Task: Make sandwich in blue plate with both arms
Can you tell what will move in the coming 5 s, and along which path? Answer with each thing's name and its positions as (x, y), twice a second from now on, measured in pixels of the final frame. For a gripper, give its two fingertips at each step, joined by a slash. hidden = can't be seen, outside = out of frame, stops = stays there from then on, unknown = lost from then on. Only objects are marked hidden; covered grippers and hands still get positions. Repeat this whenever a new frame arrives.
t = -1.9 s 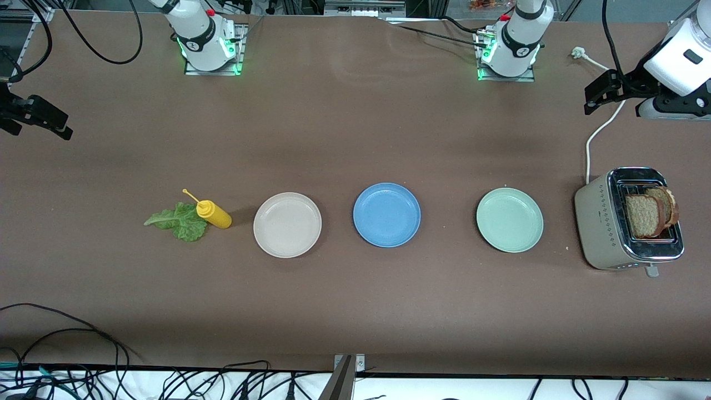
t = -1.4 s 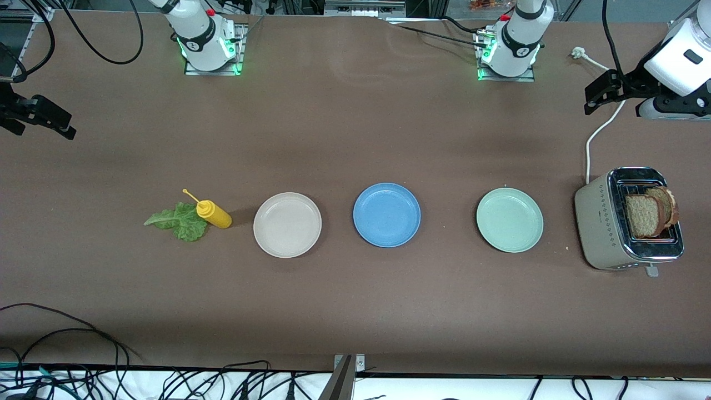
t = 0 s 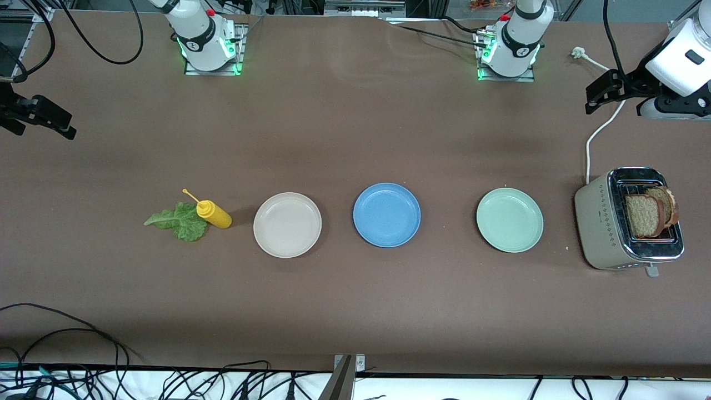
slice of bread: (641, 216) (641, 216) (641, 216) (641, 216) (641, 216) (641, 216) (641, 216) (641, 216) (641, 216) (646, 213) (656, 208)
robot's left gripper: (589, 109)/(636, 111) (590, 109)/(637, 111) (595, 108)/(641, 108) (595, 109)/(641, 109) (610, 114)/(655, 112) (636, 146)/(679, 144) (654, 190)/(691, 192) (636, 212)/(668, 214) (634, 213)/(660, 215) (641, 209)/(646, 209) (659, 201)/(663, 202)

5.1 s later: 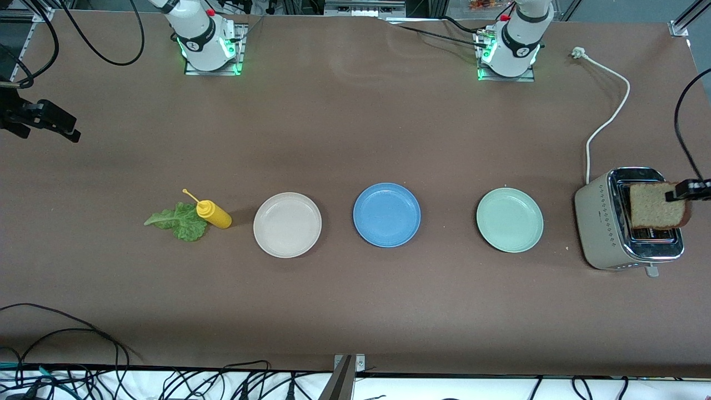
slice of bread: (658, 207) (616, 195) (567, 188) (470, 204) (409, 209) (389, 207) (383, 204) (387, 207) (391, 212) stops
robot's left gripper: (667, 197)/(670, 198) (667, 175)/(672, 176) (577, 177)/(580, 179) (484, 199)/(486, 201) (417, 206)/(419, 208) (397, 204)/(398, 205) (394, 202)/(396, 204) (391, 201)/(398, 208) (418, 210)/(433, 226) (448, 214)/(467, 235) (514, 208)/(540, 232)
robot's right gripper: (29, 134)/(76, 138) (29, 134)/(76, 138) (30, 135)/(76, 138) (30, 135)/(76, 139) (29, 135)/(76, 138) (29, 134)/(76, 138) (30, 133)/(77, 137) (46, 132)/(92, 133) (53, 135)/(98, 135) (61, 135)/(105, 135) (66, 139)/(109, 138)

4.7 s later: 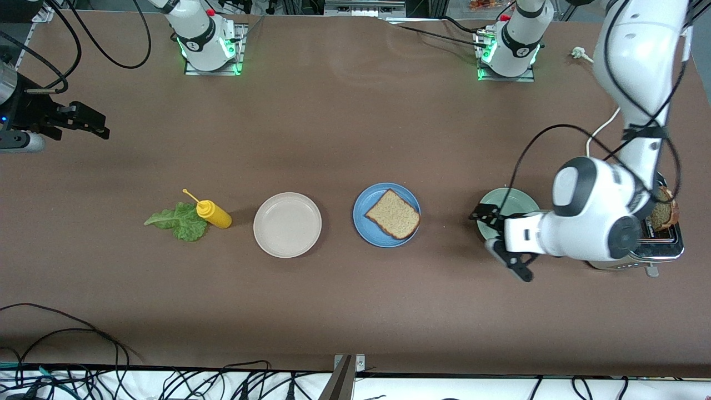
green lettuce leaf: (180, 221) (180, 221) (180, 221) (180, 221) (180, 221) (180, 221) (181, 220) (182, 220) (180, 217) (174, 198) (192, 181)
robot's left gripper: (474, 216)/(495, 238) (535, 190)/(565, 215) (572, 133)/(615, 153) (571, 129)/(617, 145) (584, 124)/(631, 136) (578, 120)/(622, 129) (580, 120)/(624, 129) stops
robot's right gripper: (62, 136)/(106, 135) (71, 143)/(114, 142) (85, 175)/(125, 171) (101, 200)/(137, 197) (123, 223)/(155, 221) (156, 221)/(185, 219) (164, 223)/(190, 219) (173, 224)/(181, 222) (178, 223)/(181, 222) (163, 203)/(167, 202) (167, 176)/(170, 174)

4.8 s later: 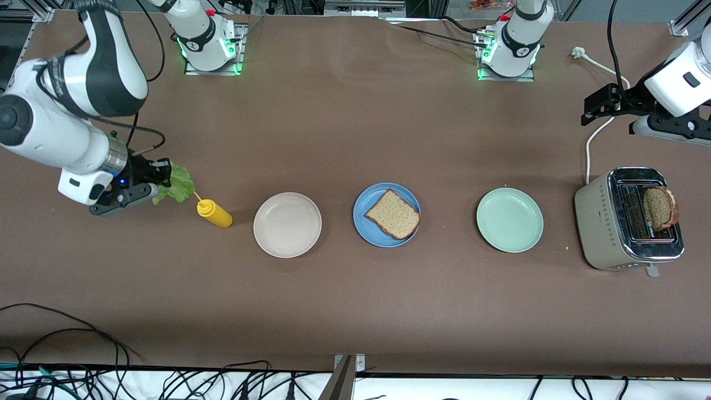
green lettuce leaf: (172, 183) (222, 177) (271, 172) (339, 171) (383, 179) (398, 196) (394, 207) (391, 212) stops
robot's left gripper: (584, 121)/(628, 129) (584, 121)/(628, 129) (584, 121)/(628, 129) (583, 121)/(628, 129) (583, 120)/(627, 129) (588, 120)/(633, 128) (589, 120)/(634, 128) (589, 120)/(634, 128) (589, 120)/(634, 128) (592, 120)/(637, 128) (599, 121)/(644, 128)
robot's right gripper: (163, 185)/(166, 184) (191, 171)/(195, 170) (256, 172)/(259, 172) (332, 164)/(335, 165) (374, 174)/(377, 175) (394, 191)/(397, 192) (385, 205)/(388, 206) (384, 206)/(387, 207) (386, 208)/(391, 210) (361, 209)/(387, 214) (339, 212)/(371, 214)

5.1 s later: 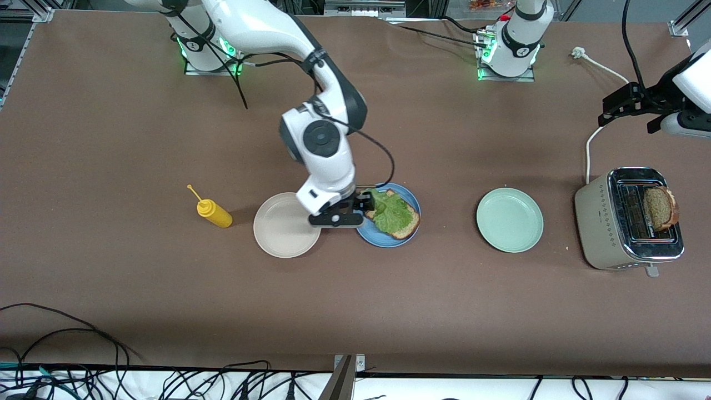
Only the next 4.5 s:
robot's right gripper: (331, 214)/(363, 214) (272, 221)/(307, 213) (194, 217)/(228, 206) (139, 179)/(175, 169) (128, 147)/(169, 141) (79, 143)/(122, 142) (74, 148)/(116, 139) (90, 174)/(122, 153) (120, 205)/(140, 178) (151, 221)/(164, 193)

